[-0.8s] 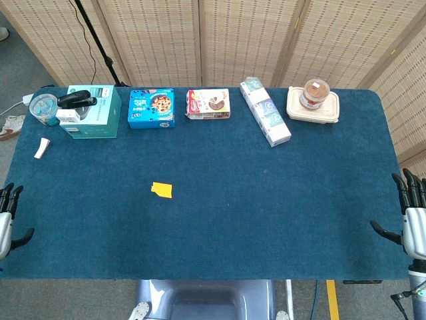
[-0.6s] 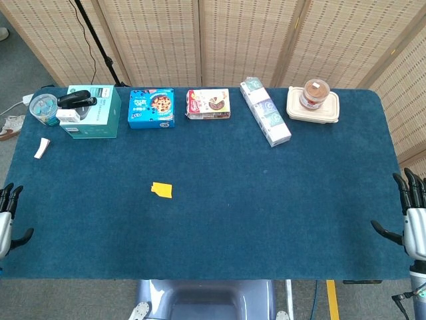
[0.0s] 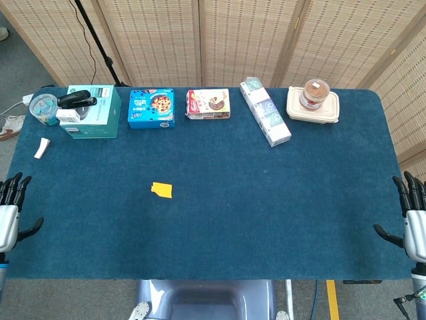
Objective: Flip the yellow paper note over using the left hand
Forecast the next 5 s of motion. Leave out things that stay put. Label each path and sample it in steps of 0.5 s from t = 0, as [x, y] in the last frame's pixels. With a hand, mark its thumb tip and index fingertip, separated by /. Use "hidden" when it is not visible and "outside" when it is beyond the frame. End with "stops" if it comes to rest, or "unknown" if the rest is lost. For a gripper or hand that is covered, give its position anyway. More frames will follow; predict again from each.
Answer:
left robot hand: [42, 219]/[31, 177] [77, 205]/[74, 180] [110, 194]/[114, 182] [134, 192]/[138, 183] [146, 193]/[149, 185] [153, 192]/[156, 187] [155, 191]/[157, 187] [155, 191]/[156, 187] [156, 190]/[157, 186] [161, 189]/[163, 185] [168, 190]/[170, 186]

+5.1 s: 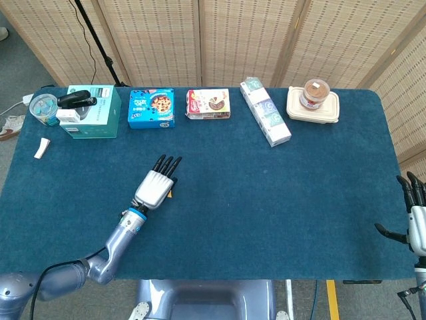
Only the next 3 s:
yellow paper note: [169, 191] hidden [190, 194] [166, 185] [150, 185] [146, 189] [150, 185]
left robot hand: [170, 190]/[172, 187] [178, 191]/[180, 189] [185, 193]/[187, 191] [159, 185]/[160, 182] [143, 185]/[144, 182] [140, 185]/[150, 163] [105, 195]/[106, 151]

